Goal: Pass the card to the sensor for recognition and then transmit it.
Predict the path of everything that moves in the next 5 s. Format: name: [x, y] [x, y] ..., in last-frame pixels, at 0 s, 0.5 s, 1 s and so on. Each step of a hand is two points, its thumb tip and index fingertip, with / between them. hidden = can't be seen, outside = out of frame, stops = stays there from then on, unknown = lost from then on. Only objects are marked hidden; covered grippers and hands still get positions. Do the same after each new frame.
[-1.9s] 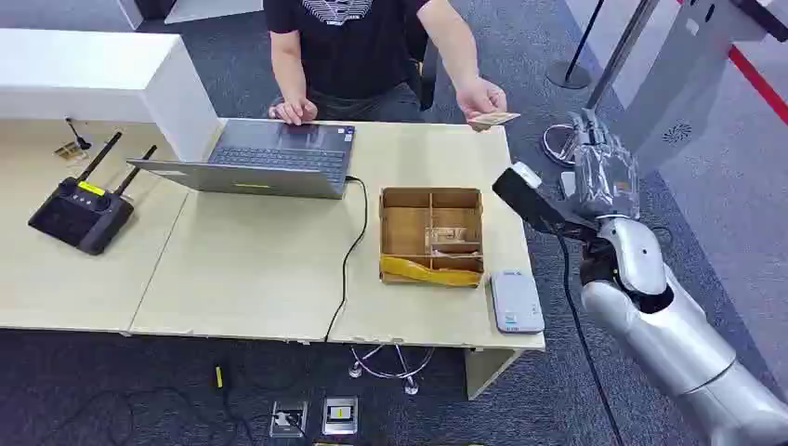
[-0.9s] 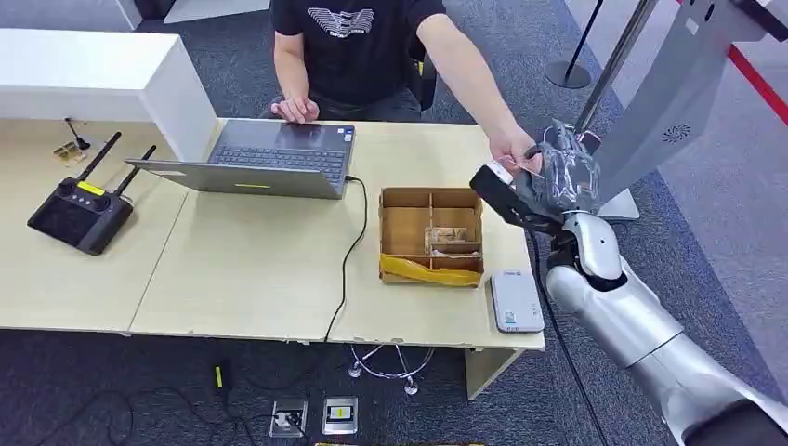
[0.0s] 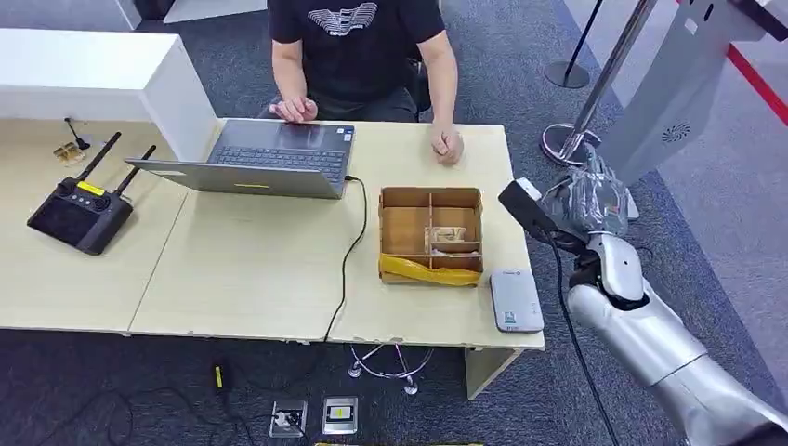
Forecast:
small tan card: [555, 187] [576, 225] [557, 247] [537, 269] [531, 282] [535, 289] [536, 278] [535, 223] [510, 183] [483, 174] [457, 149]
robot hand: [555, 189]/[573, 169] [577, 225]/[590, 208] [558, 247]/[570, 229] [538, 269]/[551, 250] [531, 283]/[543, 266] [533, 291]/[543, 276] [534, 281]/[544, 263] [534, 227]/[543, 208] [510, 189]/[513, 171] [487, 188]/[480, 167] [480, 188]/[478, 146]
human hand on the right: [440, 150]/[445, 161] [435, 155]/[440, 165] [435, 155]/[440, 165] [435, 155]/[440, 164] [435, 155]/[440, 164] [435, 155]/[440, 164] [435, 155]/[440, 164] [444, 149]/[447, 160] [484, 127]/[476, 150] [484, 139]/[471, 160] [460, 137]/[455, 152]

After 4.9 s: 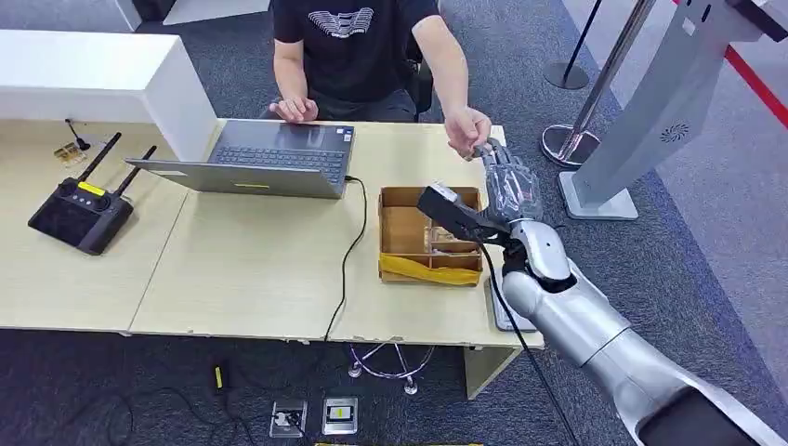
small tan card: [468, 150] [416, 142] [408, 145] [408, 147] [411, 144] [412, 138] [416, 132] stops
robot hand: [479, 186]/[475, 148] [487, 194]/[489, 140] [506, 214]/[512, 159] [510, 240]/[518, 183] [486, 252]/[492, 196] [466, 253]/[472, 201] [450, 259]/[455, 207] [444, 265]/[450, 212] [447, 261]/[452, 210] [452, 254]/[456, 207] [459, 251]/[464, 212]
human hand on the right: [472, 138]/[465, 155] [415, 131]/[415, 141] [407, 139]/[409, 149] [407, 144]/[409, 156] [410, 139]/[410, 153] [408, 130]/[411, 149] [413, 124]/[411, 145] stops

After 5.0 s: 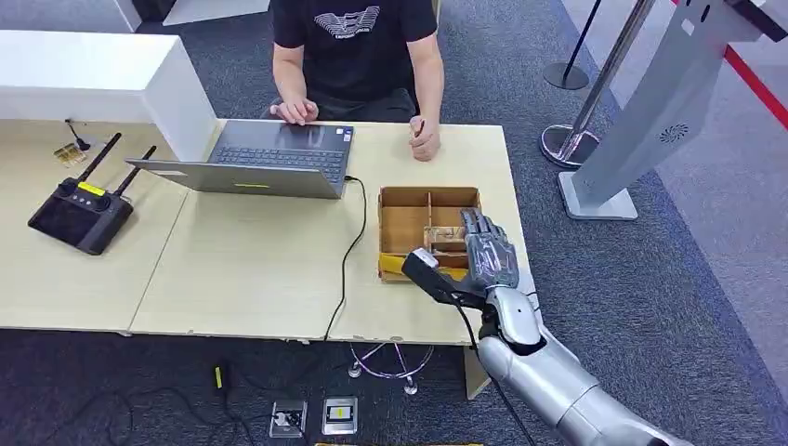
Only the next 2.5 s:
small tan card: [417, 129] [417, 129] [417, 129] [417, 129] [406, 140] [398, 148]
robot hand: [459, 251]/[464, 212] [461, 249]/[465, 213] [459, 248]/[465, 219] [458, 247]/[465, 224] [455, 242]/[462, 222] [441, 216]/[445, 193]
human hand on the right: [416, 127]/[412, 143] [416, 127]/[412, 143] [416, 127]/[412, 143] [416, 127]/[411, 143] [401, 130]/[404, 150] [393, 136]/[400, 155]

